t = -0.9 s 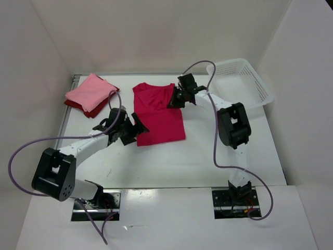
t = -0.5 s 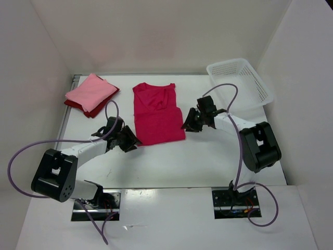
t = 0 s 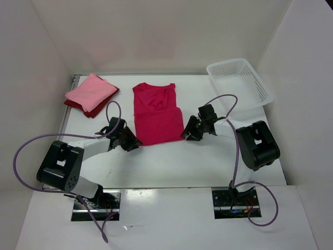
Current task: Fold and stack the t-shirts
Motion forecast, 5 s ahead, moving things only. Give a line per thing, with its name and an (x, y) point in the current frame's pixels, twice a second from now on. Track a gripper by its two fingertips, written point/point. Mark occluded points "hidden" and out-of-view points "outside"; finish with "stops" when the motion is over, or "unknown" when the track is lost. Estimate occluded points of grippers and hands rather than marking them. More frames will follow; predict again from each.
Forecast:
crimson t-shirt: (158, 115) (158, 115) (158, 126) (158, 127) (156, 121) (156, 118) (156, 118) (156, 118) (156, 118) (162, 116) (146, 93)
left gripper: (143, 144)/(139, 148) (140, 145)/(139, 146) (137, 155)/(136, 157) (133, 142)/(132, 143) (129, 111)/(127, 113) (131, 101)/(127, 106) (148, 118)/(142, 124) (147, 127)/(139, 133) (142, 126)/(133, 134) (148, 118)/(144, 122) (137, 87)/(135, 89)
right gripper: (181, 136)/(186, 140) (182, 137)/(184, 139) (184, 149)/(185, 150) (182, 135)/(183, 137) (176, 104)/(177, 106) (170, 97)/(174, 100) (167, 100)/(169, 102) (159, 106)/(161, 107) (157, 100)/(161, 102) (170, 104)/(175, 106) (182, 112)/(186, 115)

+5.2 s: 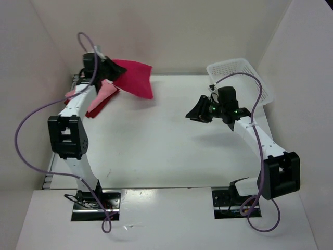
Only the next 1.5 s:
crimson t-shirt: (133, 78) (91, 89) (88, 98) (88, 98)
left gripper: (127, 69)/(126, 71) (88, 90)/(83, 96) (92, 112)/(83, 124) (116, 130)/(107, 142)
right gripper: (185, 117)/(190, 120) (183, 120)/(191, 124) (181, 124)/(194, 130) (184, 130)/(197, 136)

